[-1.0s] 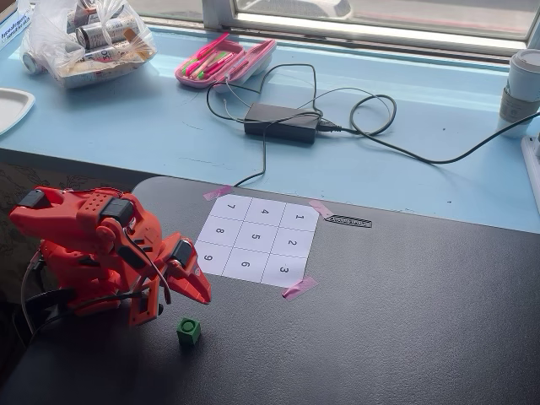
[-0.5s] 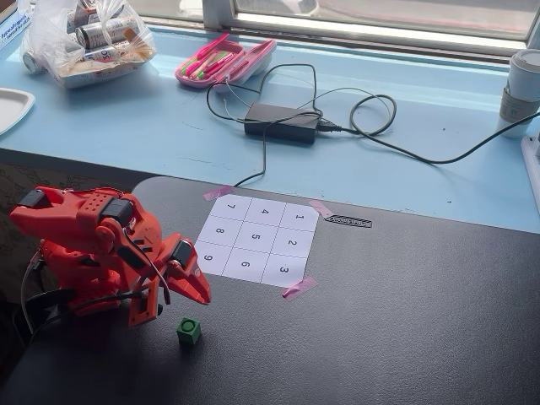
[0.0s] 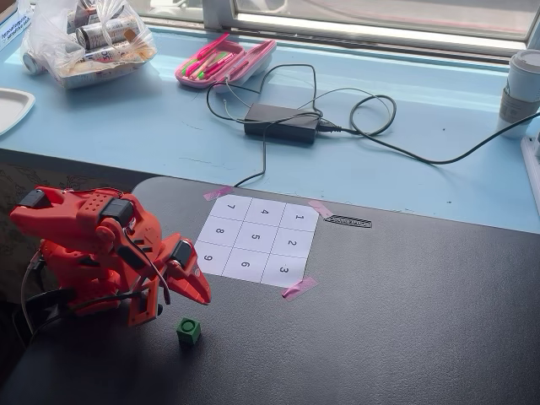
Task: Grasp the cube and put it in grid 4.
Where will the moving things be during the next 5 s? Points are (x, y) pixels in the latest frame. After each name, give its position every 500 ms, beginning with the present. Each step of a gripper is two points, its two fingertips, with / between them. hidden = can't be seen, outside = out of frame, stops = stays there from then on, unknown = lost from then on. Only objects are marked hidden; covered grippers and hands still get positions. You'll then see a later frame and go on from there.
green cube: (189, 332) (189, 332) (189, 332) (189, 332) (189, 332) (189, 332) (189, 332) (189, 332) (187, 331) (187, 317) (234, 256)
red robot gripper: (209, 303)/(205, 304) (209, 303)/(205, 304) (213, 297)/(205, 299) (221, 287)/(206, 290) (225, 281)/(203, 283) (210, 294)/(182, 289) (212, 312)/(180, 306) (205, 327)/(172, 319) (199, 336)/(168, 327) (198, 328)/(178, 321) (246, 263)/(226, 262)

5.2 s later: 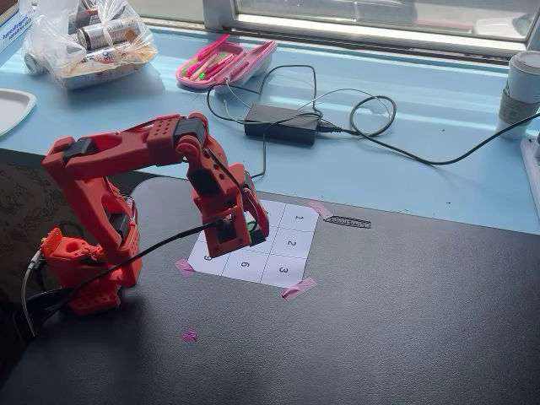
green cube: (252, 231) hidden hidden hidden (261, 202) stops
red robot gripper: (265, 237)/(246, 238) (270, 198)/(253, 203) (270, 201)/(253, 206) (269, 203)/(254, 209) (271, 197)/(255, 203) (275, 177)/(259, 183) (260, 217)/(252, 222) (231, 276)/(228, 281) (217, 295)/(213, 299) stops

